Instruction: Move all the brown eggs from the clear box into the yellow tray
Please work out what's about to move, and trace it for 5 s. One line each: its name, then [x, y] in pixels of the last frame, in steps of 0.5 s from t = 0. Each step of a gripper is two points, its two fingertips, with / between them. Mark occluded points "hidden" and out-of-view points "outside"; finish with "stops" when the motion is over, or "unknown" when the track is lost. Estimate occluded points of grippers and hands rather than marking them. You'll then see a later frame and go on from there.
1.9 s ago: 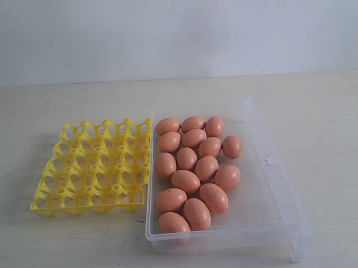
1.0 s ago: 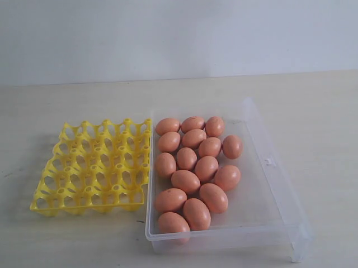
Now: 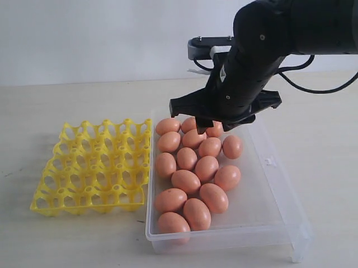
brown egg: [232, 147] [232, 147] [232, 147] [234, 147] [215, 100] hidden hidden [64, 105] [66, 114] [69, 121] [72, 123]
robot's right gripper: [196, 128]/[222, 126] [210, 140]/[237, 137] [221, 138]/[247, 133] [221, 149]/[245, 144] [214, 118]/[236, 111] [109, 69]/[131, 58] [64, 88]/[86, 79] [53, 110]/[73, 101] [54, 118]/[74, 109] [57, 124]/[77, 115] [70, 113]/[96, 103]

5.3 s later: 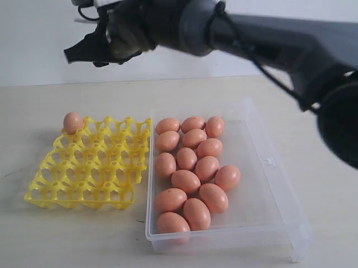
brown egg: [227, 178] [227, 178] [227, 178] [226, 177] [225, 176] [226, 173] [177, 122] hidden hidden hidden [94, 122]
brown egg: [207, 169] [207, 169] [207, 169] [203, 167] [198, 165] [197, 165] [201, 168] stops
brown egg: [186, 159] [186, 159] [186, 159] [185, 155] [182, 151] [182, 151] [184, 154] stops
robot's right gripper: [99, 59]/[122, 53] [193, 143]/[216, 132] [202, 153]/[235, 146] [213, 167]/[247, 166] [210, 168]/[243, 169] [212, 174]/[237, 174] [173, 107]/[197, 102] [86, 93]/[107, 85] [78, 110]/[97, 101] [75, 117]/[102, 105] [124, 73]/[153, 62]

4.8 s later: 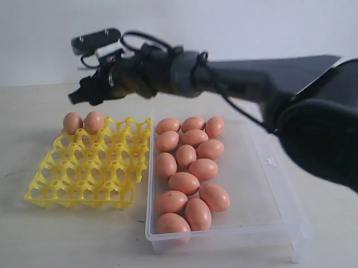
brown egg: [214, 197] [214, 197] [214, 197] [218, 197] hidden [107, 92] [106, 110] hidden [114, 123] stops
robot's right gripper: [88, 94]/[114, 83] [193, 146]/[223, 130] [203, 193]/[228, 174] [202, 209]/[222, 193] [156, 113]/[178, 99] [95, 98]/[116, 89] [95, 114]/[114, 106] [100, 117]/[126, 106] [158, 80]/[189, 66] [198, 149]/[229, 137] [203, 182]/[213, 156]

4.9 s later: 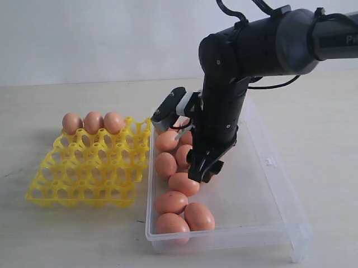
brown egg: [202, 170] hidden hidden [165, 92] [143, 93] [134, 106] [135, 110] [137, 120] stops
robot's right gripper: [201, 179]/[214, 154] [201, 186]/[209, 160] [200, 188]/[205, 167] [167, 125]/[184, 107] [131, 102]/[150, 91] [126, 113]/[145, 106] [125, 115]/[144, 108] [122, 116]/[146, 107] [169, 96]/[191, 75] [210, 154]/[205, 125] [207, 162]/[202, 134]

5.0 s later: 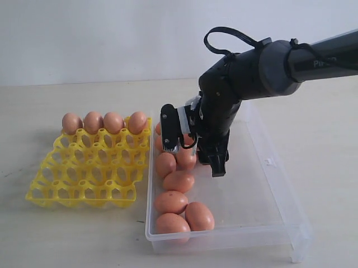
brown egg: hidden hidden hidden hidden hidden [72, 95] [58, 111] [56, 122] [60, 130] [64, 137] [64, 137]
robot's right gripper: [207, 162]/[202, 134] [206, 161]/[203, 140] [206, 167]/[203, 144] [205, 149]/[205, 127] [112, 76]/[132, 60] [51, 98]/[76, 92] [39, 117]/[62, 110] [44, 125]/[65, 117] [44, 119]/[71, 112] [55, 49]/[86, 45] [165, 147]/[190, 129]

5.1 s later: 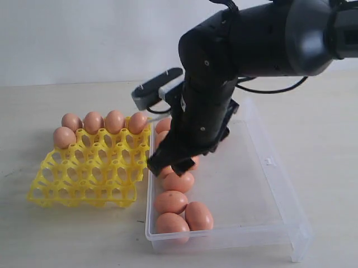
brown egg: [200, 217] [200, 217] [201, 218] [175, 194] [131, 152] [87, 110] [82, 119] hidden [89, 136] stops
robot's right gripper: [175, 170]/[200, 151] [188, 214]/[216, 194] [183, 222]/[210, 203] [187, 221]/[209, 205] [118, 105]/[142, 92] [78, 116]/[99, 103] [71, 123]/[92, 112] [76, 133]/[100, 120] [115, 96]/[145, 81] [176, 159]/[202, 144] [178, 163]/[199, 148]

